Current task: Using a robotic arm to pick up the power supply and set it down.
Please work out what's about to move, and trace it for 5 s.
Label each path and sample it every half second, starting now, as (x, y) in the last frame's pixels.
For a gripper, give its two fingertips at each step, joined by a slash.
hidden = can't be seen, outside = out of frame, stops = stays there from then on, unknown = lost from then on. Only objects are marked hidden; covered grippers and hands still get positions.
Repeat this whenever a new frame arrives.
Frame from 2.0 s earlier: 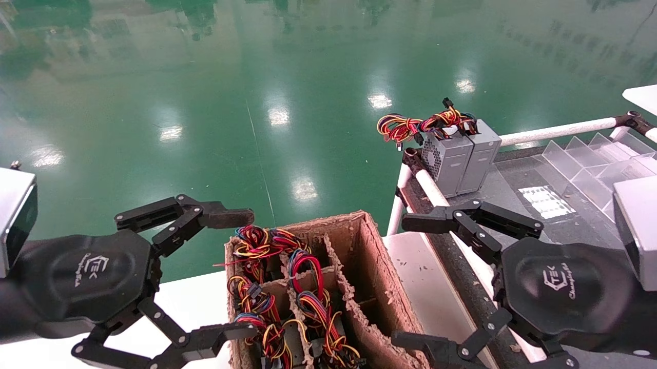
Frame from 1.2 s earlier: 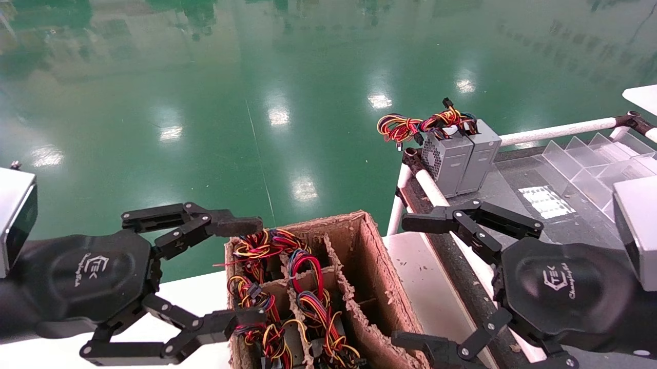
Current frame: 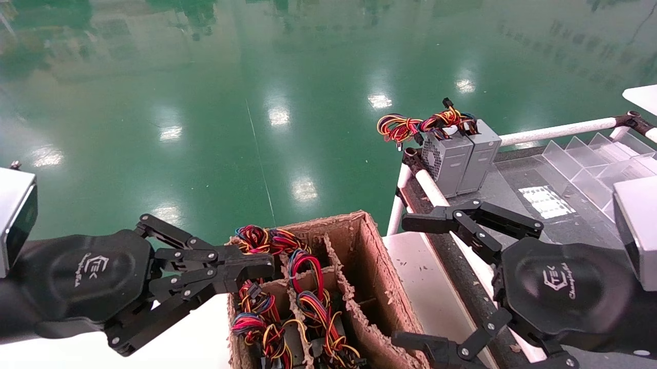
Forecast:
gray power supply with colored cables: hidden hidden hidden hidden hidden hidden hidden hidden hidden (393, 295) (435, 248)
robot's left gripper: (273, 270)/(273, 262) (273, 273)/(273, 259) (268, 295)/(268, 240) (257, 320)/(259, 223) (250, 331)/(253, 217) stops
robot's right gripper: (396, 337)/(402, 244) (404, 354)/(410, 275) outside/(398, 336) outside/(390, 360) outside/(388, 367) outside outside outside outside (385, 283)/(386, 275) (444, 149)/(447, 143)

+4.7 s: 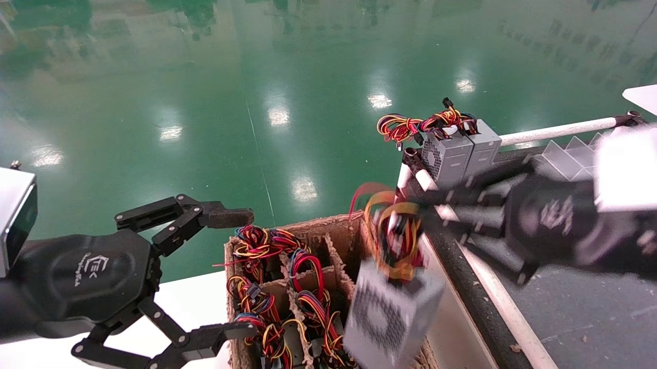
gray power supply with colored cables: (393, 295) (464, 216) (502, 176) (520, 161) (523, 157) (522, 159) (522, 158) (517, 156) (512, 149) (505, 143) (500, 142)
robot's right gripper: (401, 223)/(402, 216) (483, 120)/(486, 114) (570, 104)/(574, 100) (571, 96)/(576, 93) (545, 85)/(549, 82) (545, 91)/(548, 87) (545, 95)/(549, 92) (540, 94)/(544, 91) (515, 89)/(518, 86) (497, 85)/(500, 82) (494, 89)/(497, 86)

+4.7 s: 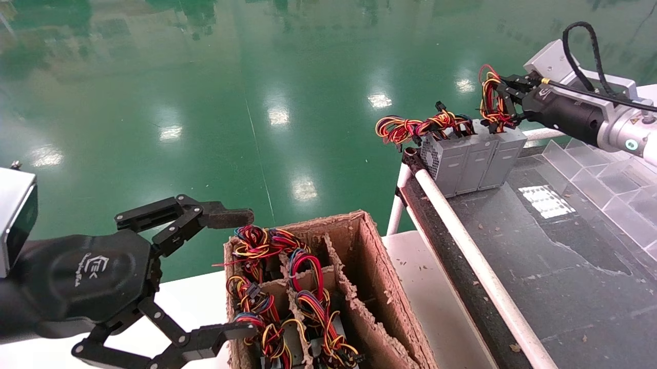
robot's right gripper: (493, 87)/(496, 84) (494, 91)/(500, 86) (498, 99)/(513, 87) (513, 83)/(545, 62) (517, 56)/(559, 33) (489, 74)/(526, 44) (451, 128)/(478, 87) (411, 244)/(425, 177) (393, 362)/(397, 260) (395, 345)/(400, 249) (396, 338)/(401, 244)

